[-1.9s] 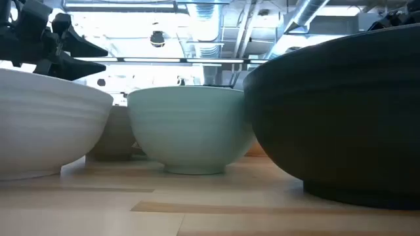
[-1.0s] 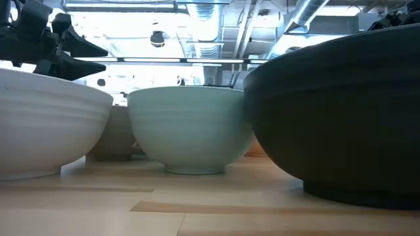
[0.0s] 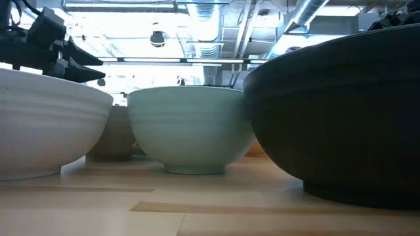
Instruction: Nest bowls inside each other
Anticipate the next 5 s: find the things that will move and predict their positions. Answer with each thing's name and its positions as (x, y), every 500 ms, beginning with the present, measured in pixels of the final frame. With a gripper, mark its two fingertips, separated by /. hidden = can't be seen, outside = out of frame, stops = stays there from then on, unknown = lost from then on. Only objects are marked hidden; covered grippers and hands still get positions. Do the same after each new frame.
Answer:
robot's left gripper: (104, 64)/(105, 76) (104, 64)/(106, 75) (104, 64)/(106, 75) (107, 60)/(107, 72) (98, 0)/outside outside outside outside outside outside outside
robot's right gripper: (336, 68)/(332, 74) (336, 68)/(331, 74) (336, 68)/(332, 74) (336, 68)/(332, 74) (332, 53)/(327, 59) outside/(338, 6) outside outside outside outside outside

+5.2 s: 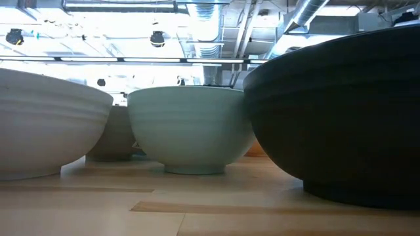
robot's left gripper: outside outside outside (119, 35)/(122, 31) (103, 71)/(107, 63) (89, 81)/(90, 72) (80, 84)/(78, 76) (84, 82)/(82, 74) stops
robot's right gripper: outside outside (332, 32)/(337, 35) (295, 67)/(300, 70) (278, 88)/(284, 91) (246, 87)/(256, 93) (229, 92)/(253, 104) (235, 115)/(259, 123) (233, 123)/(257, 130) (229, 133)/(253, 140) (237, 135)/(238, 135)

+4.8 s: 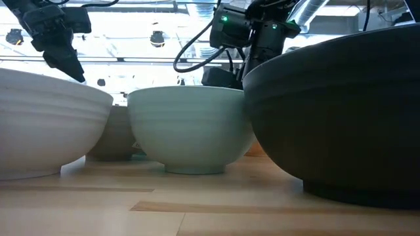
mint green bowl: (194, 128) (180, 126) (175, 125) (175, 125) (175, 125) (175, 125) (175, 125) (159, 124) (159, 123) (164, 123) (168, 124)
pinkish white bowl: (45, 122) (39, 122) (37, 122) (37, 122) (37, 122) (37, 122) (37, 122) (30, 122) stops
tan bowl: (110, 132) (102, 132) stops
white bowl: hidden hidden (199, 68) (189, 16) (183, 20) (176, 32) (168, 45) (159, 96) (160, 95) (165, 96) (169, 98)
robot's left gripper: (85, 82)/(83, 74) (85, 82)/(84, 75) (88, 80)/(88, 72) (89, 84)/(88, 77) (99, 86)/(98, 78) (109, 73)/(107, 63) (108, 73)/(105, 64) stops
robot's right gripper: (233, 134)/(246, 138) (224, 122)/(228, 124) (228, 72)/(229, 73) (229, 35)/(231, 36) (220, 43)/(224, 45) (220, 66)/(223, 68) (216, 69)/(221, 72) (214, 75)/(230, 84) (216, 72)/(244, 87) (220, 69)/(253, 87) (222, 85)/(245, 94)

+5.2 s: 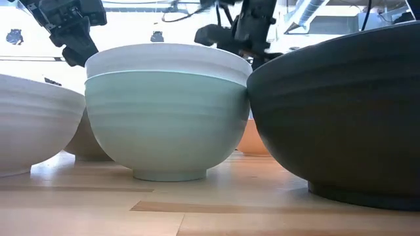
orange bowl: (257, 136) (257, 136) (257, 136) (257, 136) (261, 136) (256, 109) (247, 37) (230, 9) (203, 23) (181, 43) (174, 79)
robot's left gripper: (105, 75)/(104, 65) (105, 75)/(103, 66) (106, 75)/(104, 66) (105, 76)/(103, 67) (103, 78)/(100, 70) (104, 77)/(102, 70) (106, 82)/(105, 74) (120, 87)/(119, 79) (113, 70)/(109, 58) (107, 69)/(103, 58) (106, 70)/(103, 59)
robot's right gripper: (225, 93)/(245, 99) (229, 97)/(246, 101) (236, 116)/(255, 118) (242, 130)/(261, 131) (242, 139)/(250, 140) (237, 124)/(238, 124) outside outside outside outside outside/(161, 5)

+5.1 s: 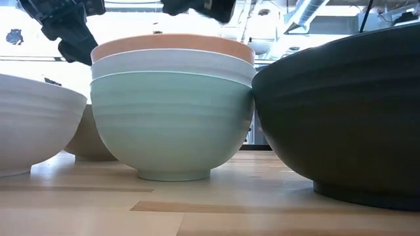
black bowl: hidden hidden hidden hidden hidden hidden hidden hidden (265, 52) (240, 38) (210, 20)
robot's left gripper: (106, 70)/(103, 59) (132, 14)/outside (129, 26)/(123, 2) (121, 43)/(117, 23) (122, 51)/(118, 34) (123, 56)/(120, 40) (123, 56)/(120, 41) (123, 56)/(120, 41) (123, 56)/(120, 41) (124, 57)/(124, 42) (119, 55)/(121, 36)
robot's right gripper: outside/(162, 0) outside/(252, 5) (286, 62)/(303, 63) (268, 113)/(284, 111) (268, 128)/(284, 124) (267, 133)/(283, 130) (271, 135)/(282, 132) (281, 132)/(282, 132) (258, 61)/(258, 62) outside outside

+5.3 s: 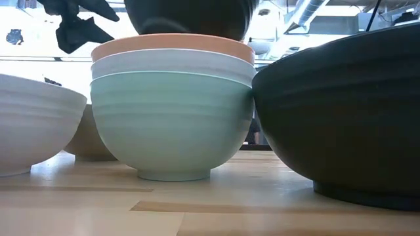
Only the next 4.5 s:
mint green bowl: (173, 123) (176, 123) (180, 124) stops
white bowl: (173, 102) (177, 101) (180, 101) stops
orange bowl: (173, 87) (177, 83) (180, 78) stops
black bowl: (191, 9) (188, 18) (184, 27) (182, 33) (182, 33) (183, 33) (183, 38) (182, 60) stops
robot's left gripper: (116, 42)/(118, 21) (119, 39)/(121, 19) (119, 40)/(121, 20) (117, 43)/(119, 24) (117, 43)/(119, 24) (117, 43)/(118, 24) (117, 43)/(118, 24) (115, 45)/(116, 26) (114, 45)/(115, 26) (111, 44)/(109, 24)

